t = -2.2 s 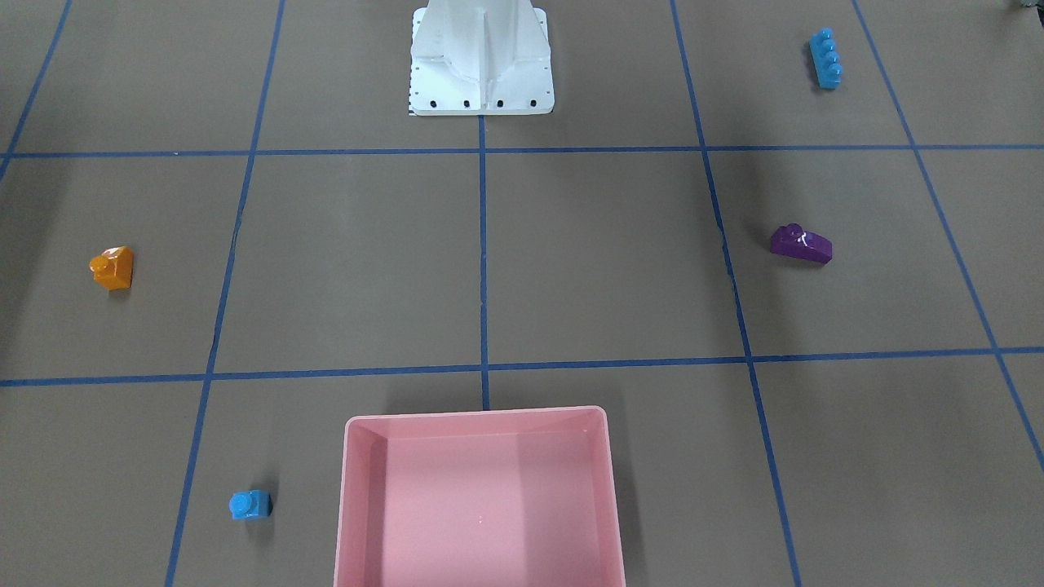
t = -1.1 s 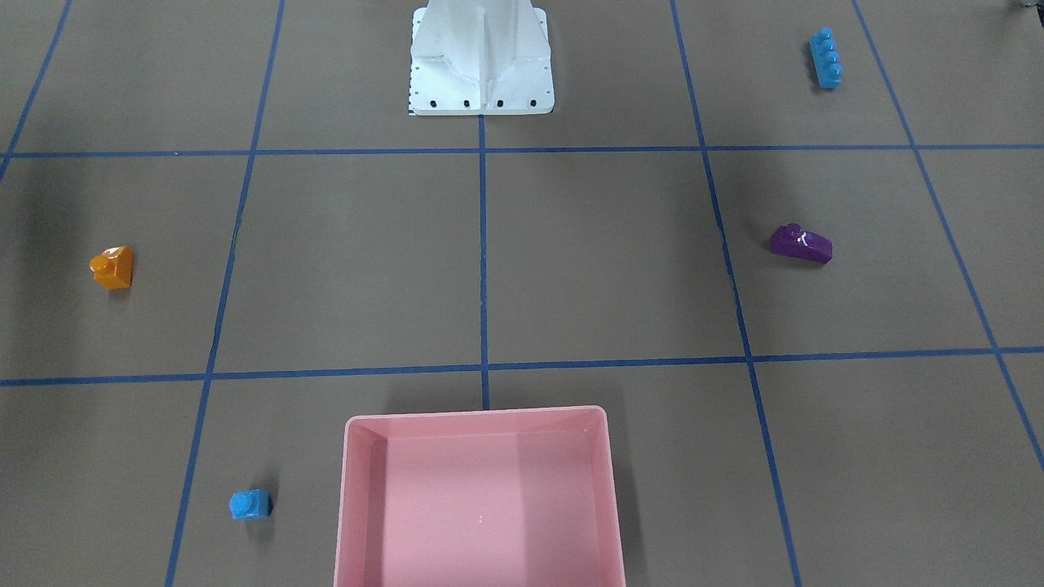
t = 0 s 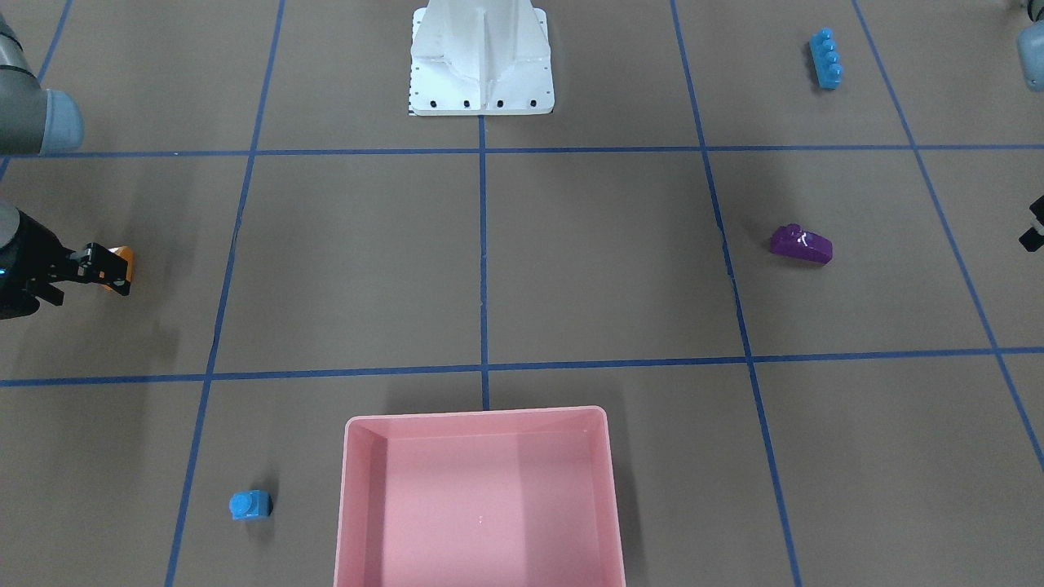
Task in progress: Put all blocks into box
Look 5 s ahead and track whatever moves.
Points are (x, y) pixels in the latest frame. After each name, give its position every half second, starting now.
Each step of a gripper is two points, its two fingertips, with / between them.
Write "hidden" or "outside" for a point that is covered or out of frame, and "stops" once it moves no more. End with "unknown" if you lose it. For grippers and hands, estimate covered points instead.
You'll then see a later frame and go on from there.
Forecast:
orange block: (113, 267) (102, 271) (90, 274) (93, 278) (108, 282) (149, 299) (223, 363) (315, 474) (372, 512) (408, 534) (448, 539)
robot's left gripper: outside/(1027, 247) outside/(1025, 247) outside/(1017, 244) (1035, 246)/(978, 240) (989, 241)/(936, 238) (953, 232)/(914, 252) (869, 233)/(840, 264) (837, 229)/(810, 261) (822, 218)/(797, 252) (819, 217)/(794, 252) (821, 226)/(797, 260)
robot's right gripper: (127, 294)/(65, 304) (142, 263)/(83, 273) (128, 269)/(101, 274) (77, 275)/(53, 277) (103, 279)/(75, 281) (165, 297)/(134, 297) (237, 354)/(203, 356) (333, 466)/(299, 469) (398, 510)/(366, 515) (433, 532)/(402, 538) (467, 535)/(402, 548)

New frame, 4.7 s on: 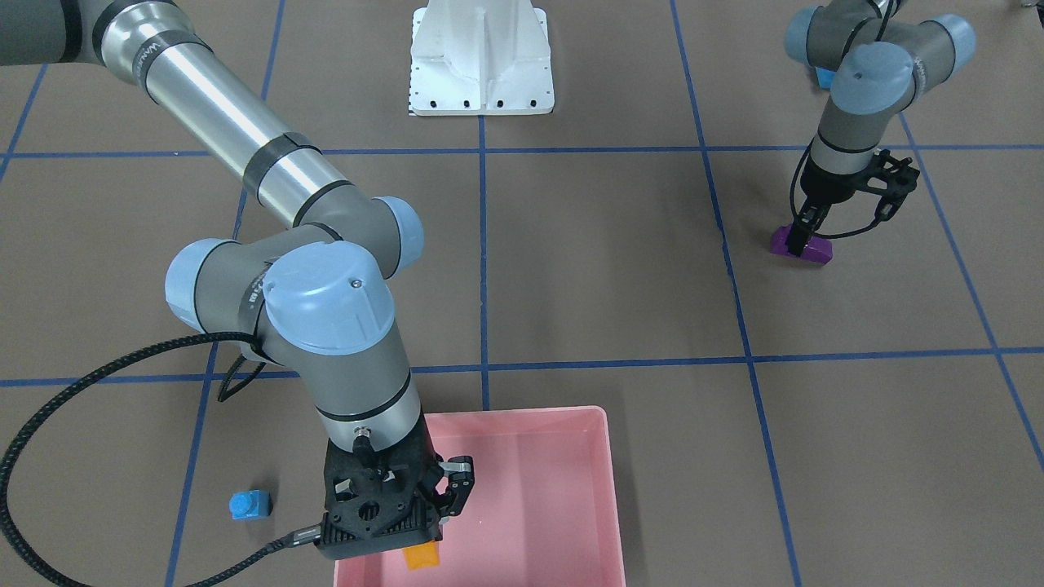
orange block: (419, 540) (475, 537) (498, 536) stops
purple block: (801, 243) (801, 243) (793, 240) (781, 235) (766, 231) (719, 246) (680, 313) (642, 382) (604, 450) (581, 472) (560, 488)
small blue block: (250, 504) (250, 504) (250, 504) (250, 504) (250, 504) (250, 504) (250, 504) (250, 504) (250, 504) (233, 519) (215, 536)
robot's left gripper: (819, 220)/(795, 254) (818, 231)/(796, 263) (800, 241)/(790, 258) (787, 220)/(776, 233) (771, 220)/(758, 235) (718, 234)/(700, 251) (633, 332)/(611, 347) (600, 400)/(576, 417) (600, 433)/(576, 450) (586, 461)/(562, 479) (567, 485)/(543, 501)
robot's right gripper: (445, 537)/(411, 543) (466, 539)/(380, 556) (365, 559)/(260, 583) (246, 526)/(148, 551) (263, 494)/(181, 518) (269, 487)/(194, 508) (258, 492)/(185, 511) (269, 493)/(197, 512) (291, 491)/(222, 510) (261, 505)/(231, 514) (201, 537)/(171, 545)

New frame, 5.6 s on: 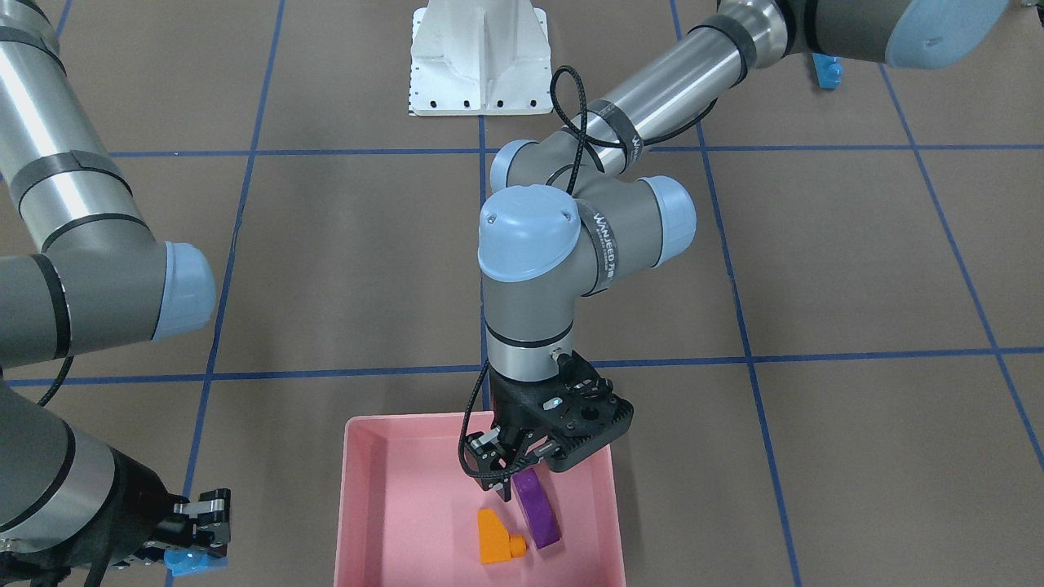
small blue block: (194, 556) (269, 539) (344, 522) (419, 505) (435, 500) (444, 497) stops
robot's left gripper: (553, 466)/(512, 491) (599, 439)/(530, 476) (709, 373)/(636, 400) (829, 287)/(757, 301) (896, 206)/(828, 215) (933, 159)/(876, 165) (966, 119)/(916, 126) (935, 108)/(889, 114) (902, 99)/(856, 102) (874, 83)/(827, 83) (868, 73)/(822, 71)
robot's right gripper: (221, 547)/(186, 556) (286, 535)/(252, 543) (385, 511)/(353, 518) (442, 499)/(412, 504) (478, 489)/(408, 499) (461, 450)/(381, 458) (368, 364)/(289, 367) (245, 285)/(166, 291) (169, 251)/(90, 259) (134, 235)/(56, 244) (127, 230)/(49, 239)

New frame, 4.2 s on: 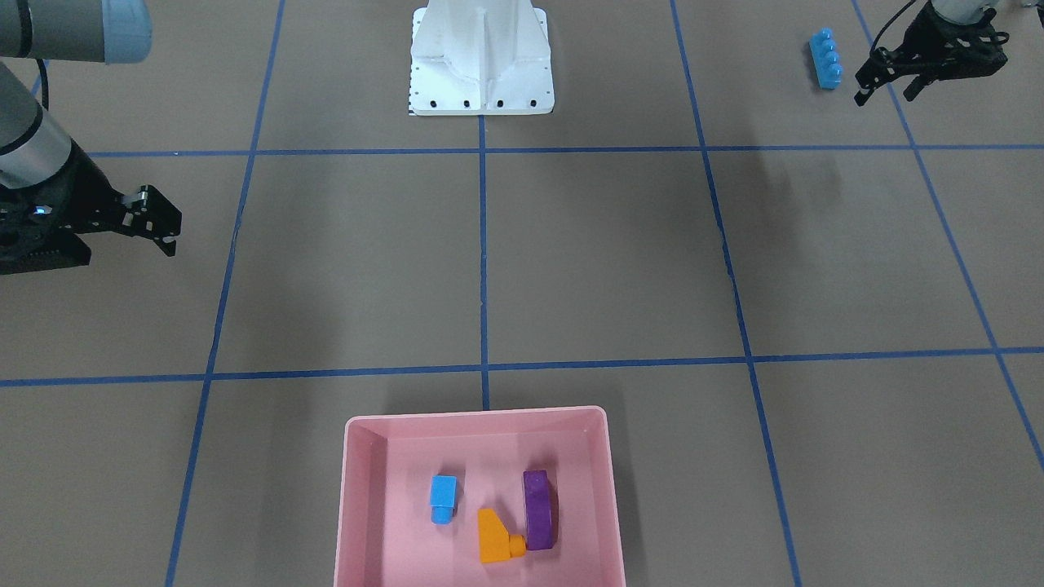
long blue block: (825, 59) (825, 59) (825, 59) (825, 59) (825, 59) (823, 57) (814, 49) (805, 42) (789, 40) (742, 61) (696, 82)
robot's left gripper: (887, 92)/(841, 95) (871, 78)/(824, 77) (866, 71)/(820, 68) (858, 67)/(813, 63) (855, 66)/(810, 61) (848, 66)/(804, 60) (839, 69)/(806, 64) (827, 64)/(811, 62) (791, 40)/(777, 37) (713, 42)/(701, 36) (675, 74)/(664, 65)
robot's right gripper: (149, 242)/(70, 252) (131, 234)/(52, 243) (127, 229)/(49, 238) (128, 228)/(49, 237) (113, 219)/(35, 229) (46, 193)/outside outside outside outside outside outside

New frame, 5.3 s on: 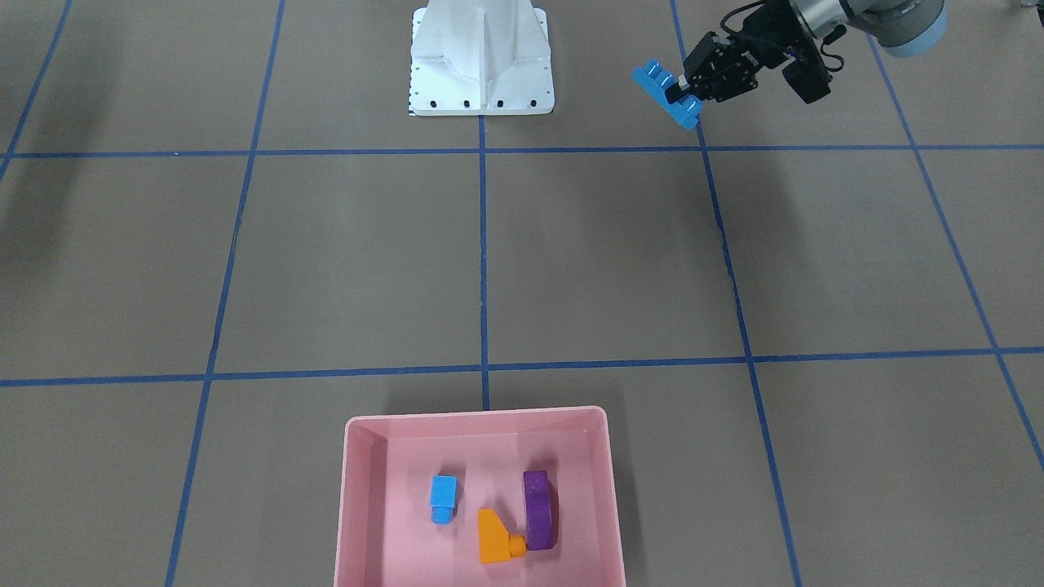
orange block: (498, 536) (498, 536) (498, 536) (498, 536) (498, 536) (498, 536) (498, 536) (497, 537) (494, 552) (492, 566) (493, 574)
long blue block: (667, 95) (657, 147) (650, 189) (646, 210) (642, 231) (606, 305) (560, 391) (499, 483) (497, 492) stops
robot's left gripper: (677, 107)/(666, 99) (681, 153)/(669, 147) (665, 210)/(651, 205) (667, 231)/(652, 226) (662, 243)/(647, 240) (622, 331)/(606, 331) (541, 450)/(521, 457) (522, 482)/(501, 492) (528, 505)/(509, 518) (541, 485)/(495, 516) (541, 480)/(492, 513)

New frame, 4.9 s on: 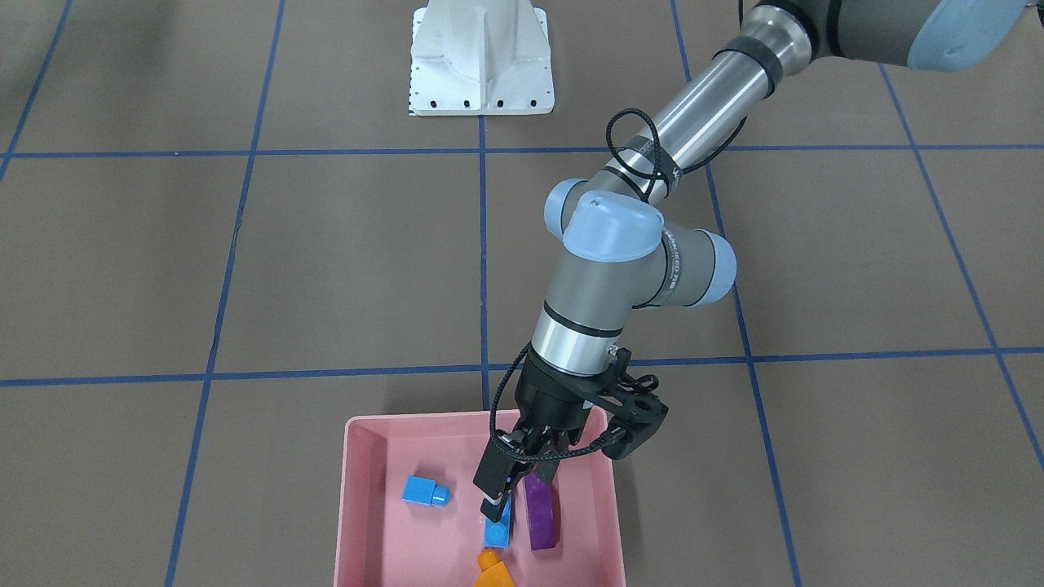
green block: hidden hidden hidden hidden hidden (236, 422) (354, 466) (406, 484) (457, 502) (476, 509) (476, 509)
robot's left gripper: (541, 480)/(492, 513) (542, 480)/(493, 512) (542, 480)/(493, 513) (581, 491)/(532, 525) (769, 516)/(705, 556) (944, 468)/(863, 491) (1000, 408)/(919, 423) (1000, 383)/(922, 394) (1021, 360)/(943, 363) outside/(1030, 309) outside
robot's right gripper: outside outside outside outside outside (255, 417)/(226, 421) (424, 479)/(393, 481) (453, 498)/(421, 500) (437, 481)/(358, 492) (250, 440)/(160, 463) (1, 386)/outside

